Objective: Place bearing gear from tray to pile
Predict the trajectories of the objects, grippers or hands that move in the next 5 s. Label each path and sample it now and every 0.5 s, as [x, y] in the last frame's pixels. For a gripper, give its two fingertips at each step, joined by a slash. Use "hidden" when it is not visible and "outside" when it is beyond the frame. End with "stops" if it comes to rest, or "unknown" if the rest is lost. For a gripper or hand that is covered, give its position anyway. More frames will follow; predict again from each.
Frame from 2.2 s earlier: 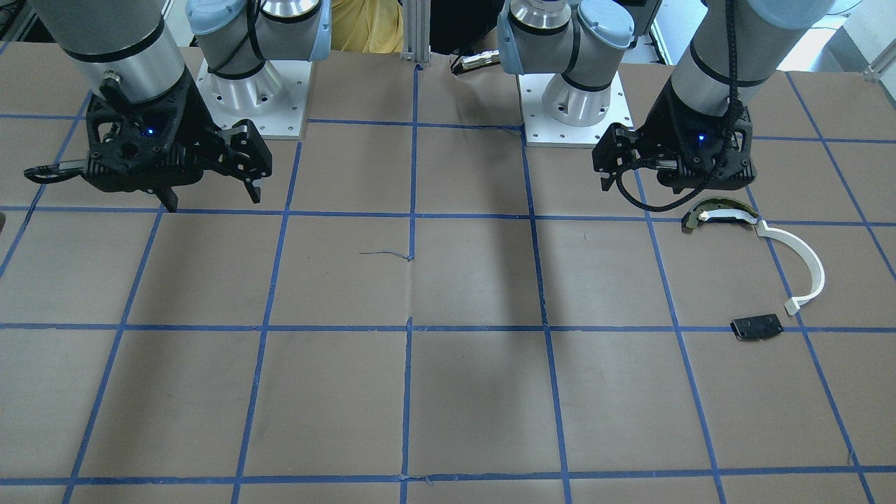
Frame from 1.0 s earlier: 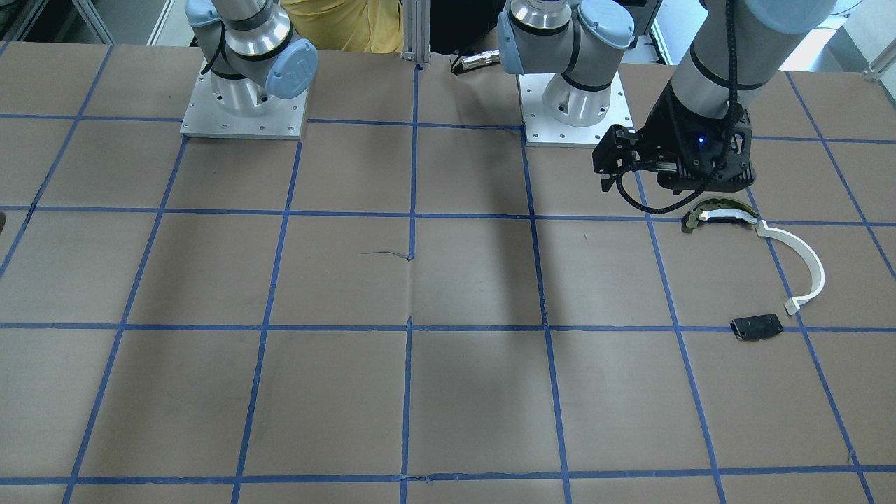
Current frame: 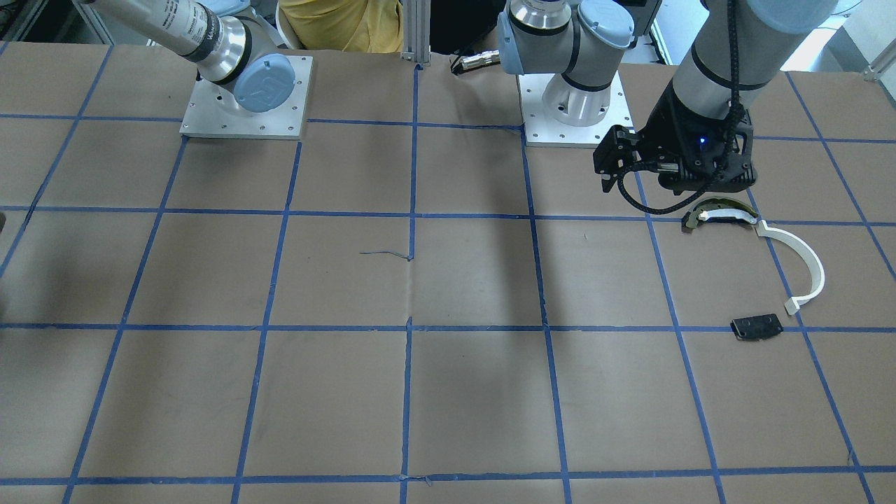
robot's left gripper: [670, 191]/[606, 188] [670, 191]/[606, 188] [671, 191]/[607, 188] [671, 191]/[607, 189] [673, 191]/[609, 188] [674, 191]/[610, 189] [675, 193]/[611, 191] [675, 194]/[610, 192] [676, 197]/[612, 195] [670, 206]/[608, 205] [608, 222]/[546, 220]
robot's right gripper: outside outside outside outside outside [53, 289]/[36, 289] [313, 285]/[298, 285] [444, 276]/[431, 277] [453, 272]/[430, 274] [372, 278]/[318, 290] [204, 275]/[144, 293]

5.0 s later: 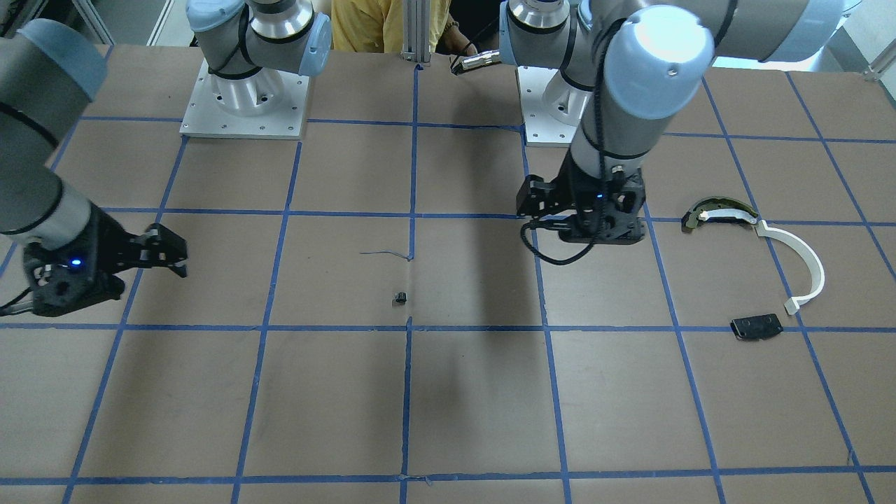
robot's left gripper: [598, 226]/[537, 224] [493, 267]/[439, 259] [442, 285]/[393, 273] [420, 294]/[374, 279] [413, 304]/[371, 290] [403, 303]/[382, 296] [400, 303]/[387, 298] [442, 311]/[428, 307] [592, 335]/[576, 333] [719, 310]/[704, 308] [772, 266]/[759, 264]
robot's right gripper: [189, 273]/[128, 293] [30, 241]/outside outside outside outside outside outside outside outside outside outside

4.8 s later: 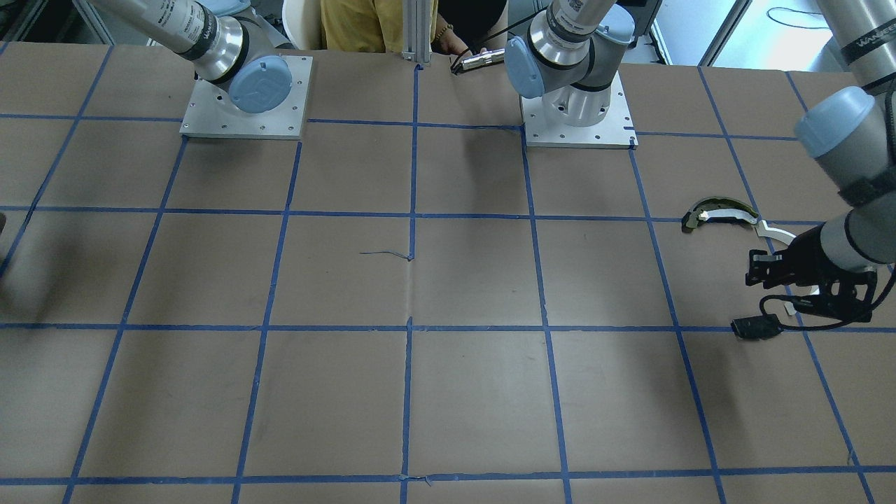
robot's left gripper: [757, 286]/[742, 283] [769, 253]/[757, 250] [765, 252]/[753, 250] [777, 250]/[747, 244] [784, 256]/[739, 248] [772, 281]/[720, 273] [764, 285]/[711, 276] [730, 293]/[674, 285] [616, 305]/[561, 300] [515, 300]/[461, 301] [471, 302]/[421, 308]
robot's right gripper: outside outside outside [69, 331]/[55, 344] [292, 331]/[278, 339] [441, 288]/[428, 291] [457, 280]/[440, 283] [429, 304]/[375, 310] [288, 279]/[220, 288] [236, 178]/[158, 184] [215, 174]/[134, 175]

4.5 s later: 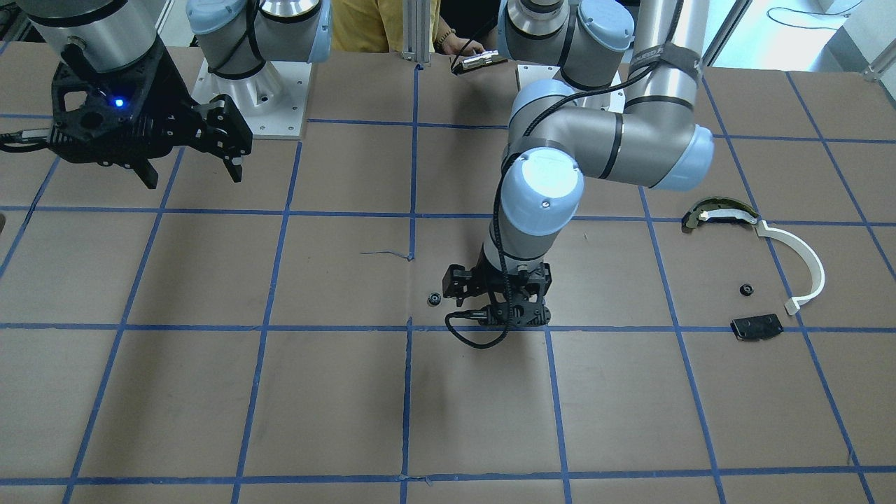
robot's left gripper: [515, 300]/[461, 301] [471, 302]/[421, 308] [458, 302]/[412, 308] [454, 300]/[417, 304] [446, 295]/[431, 296] [471, 304]/[459, 306] [627, 311]/[612, 311] [742, 286]/[729, 286] [751, 281]/[739, 281] [746, 290]/[734, 291] [744, 291]/[732, 291]
robot's right gripper: [236, 178]/[158, 184] [215, 174]/[134, 175] [226, 179]/[147, 182] [234, 187]/[157, 191] [236, 187]/[159, 191] [240, 187]/[165, 192] [237, 193]/[159, 198] stops

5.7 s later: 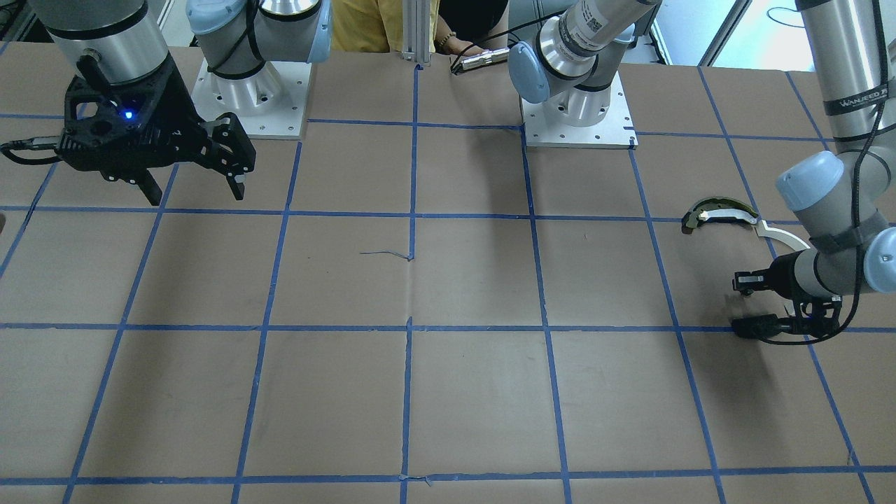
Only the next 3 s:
robot's left gripper: [745, 284]/[734, 285] [752, 283]/[733, 284] [764, 284]/[732, 285] [789, 284]/[736, 285] [748, 227]/[682, 223] [703, 202]/[637, 200] [656, 191]/[591, 190]

